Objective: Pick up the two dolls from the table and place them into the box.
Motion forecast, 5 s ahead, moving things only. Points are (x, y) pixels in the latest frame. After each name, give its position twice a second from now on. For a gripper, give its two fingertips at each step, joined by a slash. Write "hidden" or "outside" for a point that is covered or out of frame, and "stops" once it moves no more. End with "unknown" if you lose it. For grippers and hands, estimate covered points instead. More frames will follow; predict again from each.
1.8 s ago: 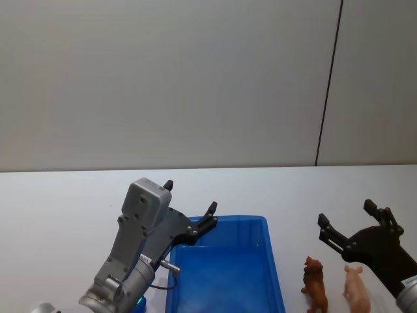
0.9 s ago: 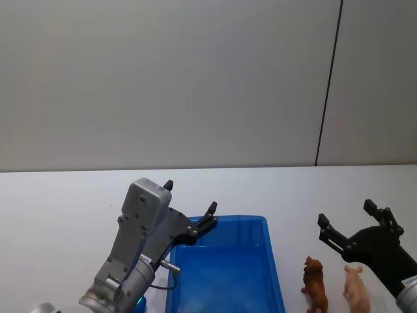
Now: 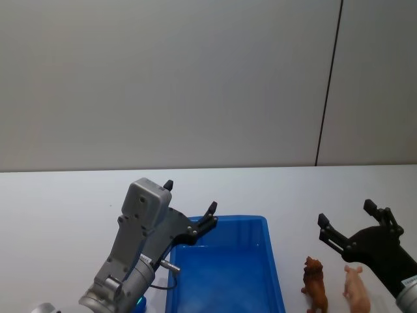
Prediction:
pink toy pig: (356, 291) (356, 291) (356, 291) (356, 291) (356, 291) (354, 288) (357, 272) (348, 245) (311, 233) (261, 243) (210, 290)
robot's right gripper: (321, 218)/(364, 204) (330, 229)/(373, 217) (338, 252)/(382, 242) (339, 275)/(384, 267) (334, 290)/(376, 281) (336, 295)/(361, 290) (345, 283)/(362, 280) (339, 250)/(356, 247) (302, 236)/(317, 231) (247, 245)/(265, 236) (226, 252)/(260, 234)

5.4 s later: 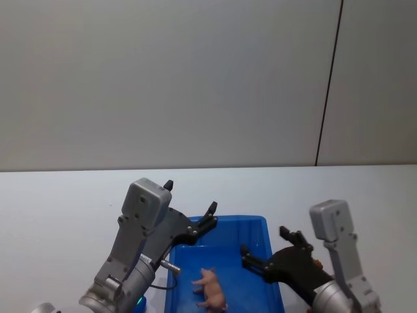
brown toy lion: (315, 286) (315, 286) (315, 286) (315, 286) (312, 285) (311, 276) (309, 252) (284, 242) (249, 262) (235, 274) (235, 274)
robot's right gripper: (242, 248)/(279, 231) (274, 249)/(314, 235) (292, 264)/(334, 252) (297, 284)/(339, 273) (298, 297)/(324, 291) (306, 295)/(319, 291) (308, 265)/(321, 261) (282, 240)/(295, 235) (247, 235)/(272, 221) (247, 236)/(285, 218) (276, 235)/(317, 221)

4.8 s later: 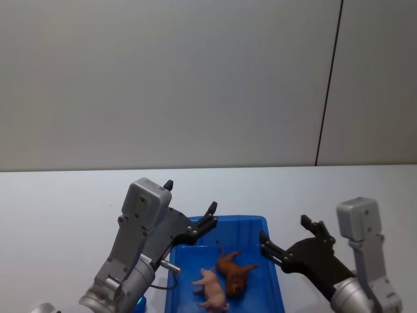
robot's left gripper: (169, 183)/(211, 204) (169, 183)/(211, 204) (169, 183)/(211, 204) (165, 185)/(207, 206) (142, 196)/(185, 213) (116, 216)/(159, 230) (104, 238)/(145, 250) (103, 258)/(143, 270) (105, 270)/(144, 281) (111, 280)/(142, 289) (122, 286)/(135, 290)
robot's right gripper: (262, 236)/(301, 220) (294, 235)/(336, 224) (308, 235)/(352, 226) (312, 236)/(357, 227) stops

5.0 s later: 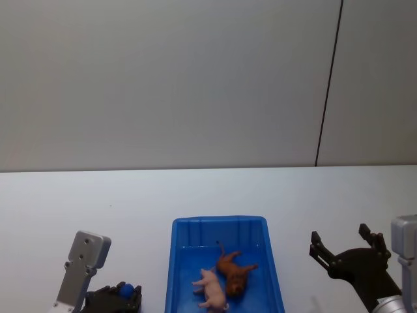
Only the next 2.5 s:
blue toy with round top: (127, 300) (132, 285) (149, 252) hidden hidden hidden
robot's left gripper: (122, 286)/(135, 290) (132, 271)/(140, 274) (149, 234)/(155, 237) (179, 216)/(186, 221) (202, 207)/(224, 224) (205, 201)/(239, 230)

